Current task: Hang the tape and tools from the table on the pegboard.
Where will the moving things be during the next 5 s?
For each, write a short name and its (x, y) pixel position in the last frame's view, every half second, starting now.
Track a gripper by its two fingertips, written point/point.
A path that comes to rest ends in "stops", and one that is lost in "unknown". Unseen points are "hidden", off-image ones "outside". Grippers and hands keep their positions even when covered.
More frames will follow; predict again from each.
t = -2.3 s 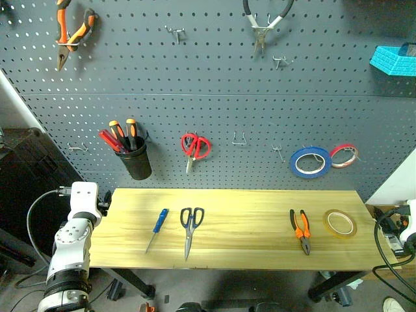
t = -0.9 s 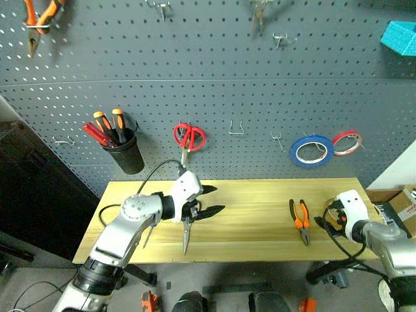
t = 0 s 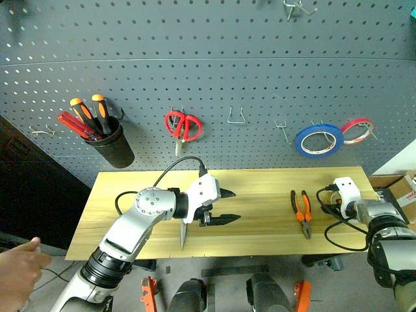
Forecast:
yellow tape roll: (344, 203) hidden hidden (295, 144) (289, 142) (282, 140) (279, 140) (282, 140) stops
orange and black pliers: (303, 214) (308, 216) (306, 216) (305, 215) (303, 214) (301, 212) (290, 195) (267, 154) (244, 112) (227, 77) (232, 96)
left gripper: (236, 195)/(241, 216) (230, 189)/(236, 211) (227, 171)/(236, 191) (224, 156)/(235, 175) (223, 175)/(230, 196) (223, 194)/(225, 217) (215, 196)/(217, 218) (197, 177)/(205, 195) (179, 159)/(192, 172) (193, 155)/(206, 169) (198, 150)/(210, 164)
right gripper: (323, 207)/(342, 201) (340, 211)/(346, 206) (307, 181)/(314, 177) (279, 159)/(286, 155) (283, 179)/(296, 176) (287, 199)/(306, 198) (279, 193)/(300, 190) (257, 157)/(279, 150) (235, 120)/(258, 111) (218, 85)/(243, 76) (224, 102)/(246, 95)

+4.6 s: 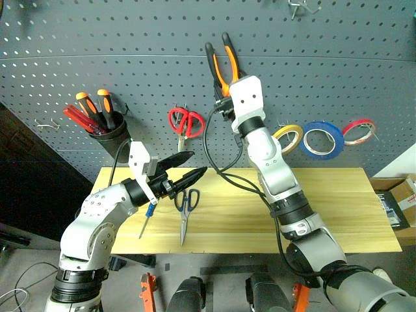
yellow tape roll: (285, 140) (285, 140) (283, 140) (282, 140) (280, 140) (278, 139) (280, 140) (278, 139) stops
orange and black pliers: (225, 75) (234, 101) (237, 103) (240, 104) (241, 105) (238, 105) stops
blue-handled scissors: (185, 213) (185, 213) (185, 213) (185, 213) (185, 213) (182, 201) (189, 171) (175, 137) (180, 138) (180, 135) (179, 133)
left gripper: (194, 153)/(207, 167) (199, 149)/(211, 164) (189, 173)/(203, 184) (179, 198)/(195, 203) (172, 217)/(190, 219) (172, 209)/(182, 211) (179, 180)/(185, 183) (165, 151)/(172, 155) (168, 158)/(178, 163) (135, 196)/(160, 199) (129, 216)/(153, 218)
right gripper: (216, 83)/(241, 74) (226, 107)/(247, 100) (222, 142)/(243, 130) (219, 176)/(239, 160) (215, 204)/(234, 184) (225, 199)/(244, 176) (231, 189)/(252, 164) (234, 171)/(256, 145) (226, 164)/(250, 137) (223, 199)/(244, 181) (217, 206)/(237, 188)

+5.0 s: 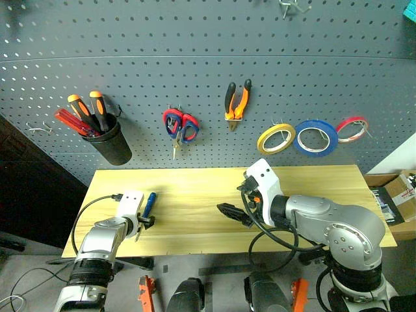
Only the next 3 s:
yellow tape roll: (276, 138) (272, 138) (282, 140) (287, 141) (288, 142) (285, 142) (281, 149)
orange and black pliers: (237, 105) (231, 104) (242, 105) (247, 106) (248, 107) (246, 107) (245, 116)
blue-handled scissors: (179, 133) (174, 133) (185, 132) (189, 133) (190, 133) (188, 133) (192, 139)
blue screwdriver: (146, 214) (144, 217) (143, 189) (112, 86) (101, 87) (118, 116) (132, 129)
left gripper: (129, 216)/(153, 218) (139, 211)/(147, 211) (140, 182)/(147, 183) (104, 82)/(118, 82) (93, 83)/(106, 83) (80, 82)/(115, 81) (113, 141)/(151, 142)
right gripper: (217, 206)/(237, 188) (207, 209)/(225, 182) (204, 218)/(215, 180) (208, 197)/(218, 162) (205, 183)/(218, 148) (208, 175)/(222, 140) (230, 184)/(246, 157)

